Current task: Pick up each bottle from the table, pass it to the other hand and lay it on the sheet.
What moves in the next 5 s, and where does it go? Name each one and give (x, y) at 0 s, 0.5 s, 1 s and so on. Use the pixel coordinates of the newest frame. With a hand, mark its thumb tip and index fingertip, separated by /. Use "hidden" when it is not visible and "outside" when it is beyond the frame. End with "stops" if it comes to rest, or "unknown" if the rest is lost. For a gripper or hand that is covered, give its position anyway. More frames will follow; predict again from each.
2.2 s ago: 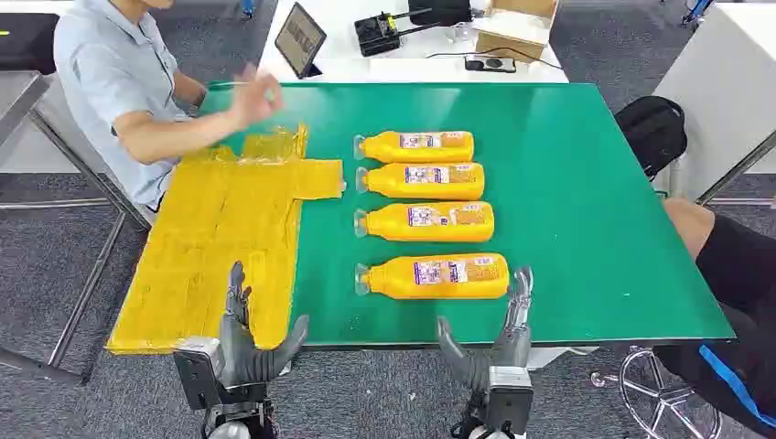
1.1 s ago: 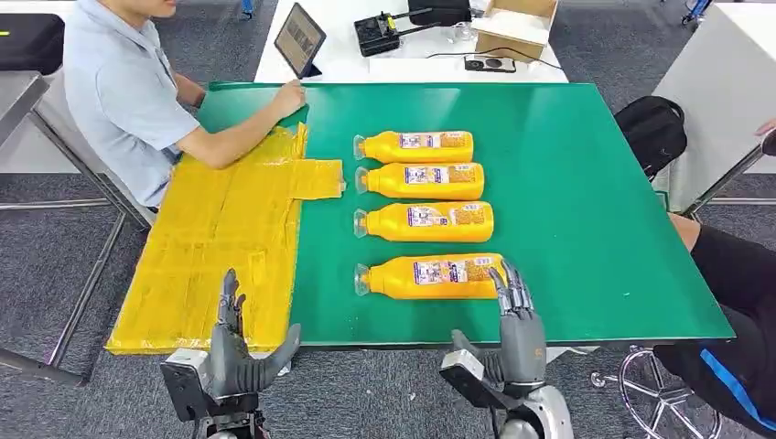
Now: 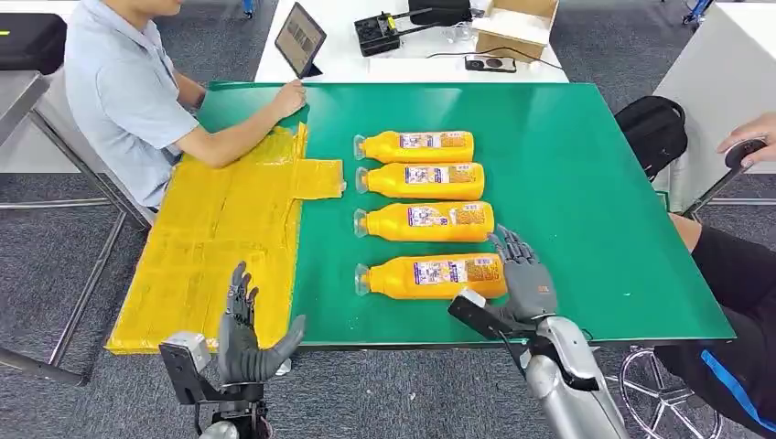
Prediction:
orange detergent bottle: (436, 276) (433, 271) (431, 269) (430, 265) (431, 255) (413, 262) (409, 234) (377, 246) (336, 271) (296, 297) (292, 301)
left robot hand: (301, 317)/(241, 262) (312, 313)/(254, 257) (317, 312)/(261, 255) (319, 313)/(265, 256) (321, 313)/(266, 257) (311, 310)/(254, 259) (298, 317)/(254, 271) (297, 319)/(258, 267) (299, 318)/(260, 258) (300, 318)/(263, 249) (315, 323)/(276, 249)
right robot hand: (467, 301)/(491, 234) (457, 288)/(474, 227) (449, 283)/(460, 228) (446, 280)/(454, 233) (446, 275)/(452, 235) (438, 285)/(436, 243) (424, 276)/(443, 221) (394, 293)/(414, 233) (359, 318)/(373, 255) (325, 343)/(332, 278) (322, 353)/(324, 284)
human hand on the right: (743, 163)/(719, 149) (740, 178)/(714, 166) (737, 190)/(712, 178) (736, 193)/(713, 183) (742, 192)/(716, 186) (768, 169)/(747, 171) (772, 216)/(759, 208) (772, 245)/(761, 233) (772, 266)/(761, 251) (772, 287)/(761, 269) (774, 294)/(766, 276)

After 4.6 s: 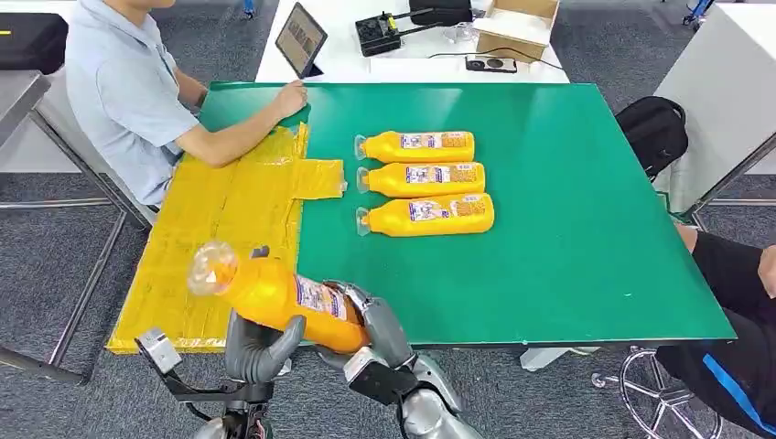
orange detergent bottle: (287, 302) (293, 301) (298, 301) (294, 303) (286, 306) (259, 284) (235, 240) (247, 228) (238, 236) (239, 246) (244, 252)
left robot hand: (301, 318)/(263, 247) (319, 324)/(279, 250) (329, 327)/(290, 255) (324, 325)/(292, 266) (316, 324)/(291, 276) (291, 299)/(259, 264) (261, 256)/(218, 226) (267, 253)/(238, 203) (269, 260)/(249, 209) (272, 267)/(255, 219) (273, 281)/(278, 216)
right robot hand: (318, 348)/(324, 283) (323, 354)/(325, 284) (324, 359)/(325, 286) (315, 363)/(317, 285) (301, 370)/(303, 281) (322, 364)/(341, 262) (385, 348)/(428, 227) (420, 354)/(460, 214) (412, 358)/(443, 219) (410, 359)/(439, 223) (406, 354)/(421, 221)
human hand on the right: (772, 291)/(761, 273) (774, 295)/(767, 277) (774, 297)/(770, 279) outside outside outside outside (724, 334)/(685, 344) (701, 336)/(662, 344) (731, 323)/(684, 337) (765, 304)/(711, 310)

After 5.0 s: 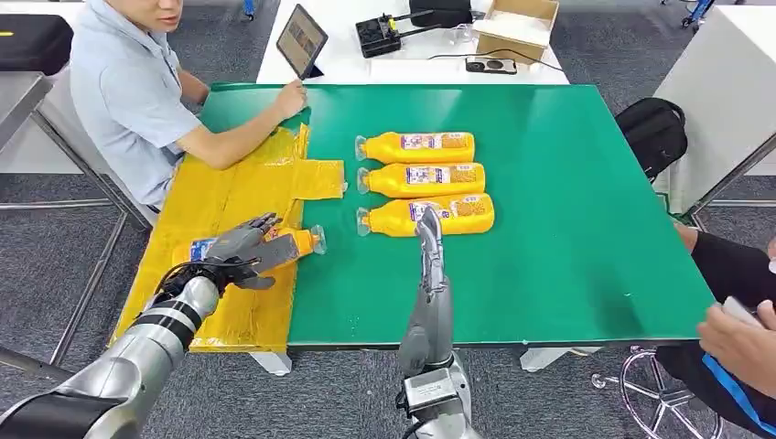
orange detergent bottle: (244, 252) (244, 253) (244, 253) (244, 253) (244, 253) (247, 221) (256, 144) (257, 130) stops
orange detergent bottle: (429, 215) (429, 215) (430, 222) (436, 258) (437, 277) (435, 276) (433, 274) (428, 268) (429, 262) (424, 258) (405, 244)
left robot hand: (273, 281)/(278, 216) (272, 245)/(247, 183) (263, 223)/(207, 168) (232, 260)/(153, 220) (225, 289)/(133, 251) (234, 292)/(136, 252) (250, 288)/(161, 245) (262, 285)/(183, 243) (263, 287)/(187, 244) (264, 287)/(190, 247) (309, 316)/(255, 255)
right robot hand: (406, 354)/(421, 221) (404, 356)/(422, 223) (390, 358)/(417, 232) (371, 348)/(420, 257) (421, 328)/(463, 258) (452, 316)/(477, 250) (449, 301)/(470, 239) (439, 291)/(452, 232) (435, 282)/(445, 237) (434, 279)/(441, 238) (416, 277)/(428, 223)
human hand on the left: (296, 85)/(304, 90) (335, 137)/(340, 151) (368, 195)/(370, 216) (374, 249)/(373, 273) (349, 251)/(348, 273) (308, 208)/(312, 223) (308, 137)/(316, 150) (324, 151)/(327, 161) (329, 161)/(332, 170) stops
human hand on the right: (765, 304)/(711, 310) outside outside (768, 181)/(753, 169) (754, 176)/(731, 160) (740, 183)/(717, 169) (727, 208)/(701, 193) (726, 219)/(703, 200) (731, 221)/(709, 203) (754, 193)/(725, 186) (771, 221)/(760, 205)

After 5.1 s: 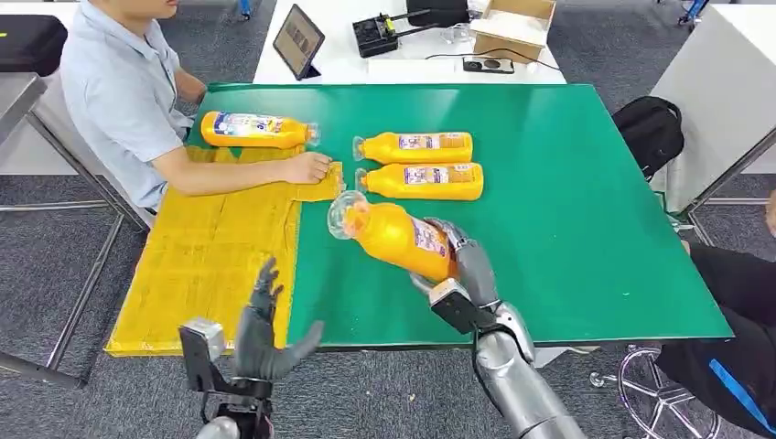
orange detergent bottle: (400, 240) (336, 260) (298, 275) (286, 279) (284, 285) (276, 296) (261, 292) (254, 286) (237, 271) (240, 261) (263, 259)
left robot hand: (320, 323)/(272, 257) (324, 315)/(273, 251) (312, 312)/(267, 239) (315, 318)/(261, 249) (322, 324)/(268, 255) (326, 325)/(285, 250) (308, 318)/(280, 259) (300, 310)/(276, 260) (275, 293)/(234, 253) (267, 283)/(226, 245) (282, 282)/(259, 237)
right robot hand: (411, 276)/(424, 219) (354, 298)/(361, 239) (321, 317)/(324, 254) (307, 323)/(311, 261) (301, 327)/(306, 265) (291, 336)/(296, 273) (281, 349)/(291, 270) (275, 356)/(285, 266) (292, 353)/(300, 256) (307, 348)/(313, 248) (311, 345)/(314, 244)
human hand on the right: (774, 230)/(768, 211) outside outside outside outside outside outside (771, 303)/(763, 279) (771, 302)/(763, 277) (766, 310)/(751, 297) (757, 325)/(731, 332)

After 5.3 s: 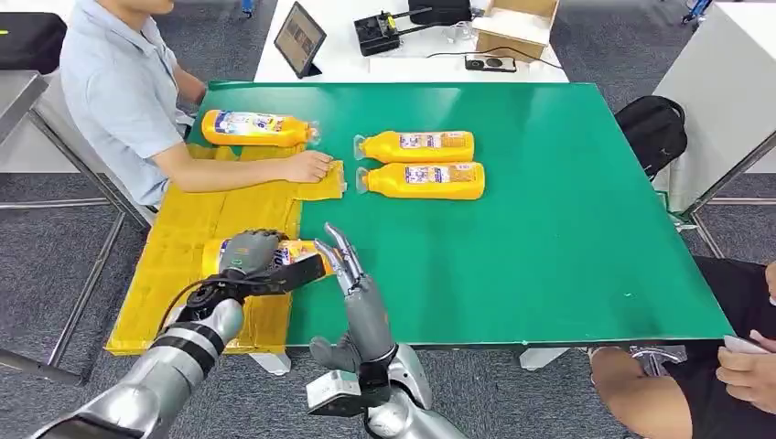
orange detergent bottle: (276, 258) (275, 257) (274, 256) (274, 258) (271, 255) (263, 215) (254, 166) (252, 157) stops
orange detergent bottle: (424, 181) (433, 187) (441, 194) (450, 266) (447, 278) (445, 278) (444, 279) (444, 279) (444, 275) (444, 267) (444, 253)
left robot hand: (291, 281)/(279, 233) (296, 255)/(267, 198) (301, 230)/(255, 162) (226, 225)/(137, 188) (216, 273)/(115, 243) (242, 296)/(153, 252) (272, 315)/(196, 254) (282, 321)/(213, 258) (287, 321)/(223, 257) (293, 320)/(233, 255) (300, 320)/(243, 254)
right robot hand: (313, 343)/(315, 241) (316, 343)/(319, 237) (319, 343)/(322, 234) (369, 344)/(376, 228) (379, 326)/(418, 243) (408, 319)/(445, 249) (449, 315)/(472, 253) (462, 308)/(484, 247) (460, 303)/(485, 242) (459, 295)/(483, 240) (462, 284)/(478, 238)
human hand on the left: (330, 156)/(331, 166) (358, 170)/(359, 185) (386, 184)/(386, 204) (393, 252)/(392, 274) (340, 247)/(345, 266) (314, 211)/(316, 229) (298, 172)/(295, 190) (300, 196)/(297, 208) (303, 204)/(299, 215) stops
human hand on the right: (752, 334)/(719, 353) outside outside outside (766, 209)/(751, 196) (764, 195)/(746, 179) (761, 177)/(741, 158) (751, 174)/(731, 156) (729, 180)/(711, 163) (707, 187)/(691, 171) (698, 190)/(684, 178)

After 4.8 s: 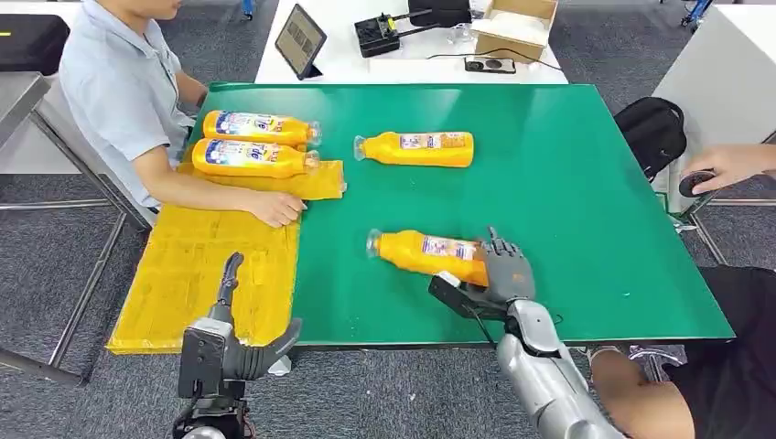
orange detergent bottle: (444, 257) (445, 247) (423, 242) (400, 245) (359, 270) (319, 296) (294, 310) (278, 311) (267, 309) (281, 289) (249, 238)
left robot hand: (298, 319)/(239, 253) (303, 321)/(249, 256) (304, 327)/(258, 259) (314, 339)/(283, 265) (324, 341)/(291, 263) (333, 344)/(299, 261) (336, 336)/(294, 253) (320, 331)/(291, 260) (304, 331)/(286, 272) (314, 308)/(286, 264) (276, 263)/(230, 223)
right robot hand: (461, 287)/(479, 240) (464, 279)/(477, 235) (451, 279)/(462, 236) (423, 289)/(440, 237) (384, 312)/(396, 255) (345, 335)/(351, 272) (318, 349)/(319, 285) (300, 358)/(298, 283) (289, 365)/(292, 278) (295, 370)/(306, 279) (315, 377)/(320, 267)
human hand on the left: (303, 204)/(299, 215) (304, 206)/(301, 217) (302, 206)/(299, 217) (303, 205)/(299, 216) (303, 204)/(299, 215) (303, 204)/(299, 215) (303, 204)/(299, 215) (303, 204)/(299, 215) (303, 204)/(299, 215) (301, 205)/(297, 216) (295, 181)/(290, 192)
human hand on the right: (695, 190)/(683, 176) (703, 190)/(686, 181) (750, 187)/(724, 187) (765, 233)/(746, 227) (768, 275)/(754, 262) (771, 317)/(761, 297) (774, 331)/(768, 313) (772, 332)/(765, 312) (766, 320)/(754, 294) (764, 276)/(748, 255) (769, 264)/(758, 245)

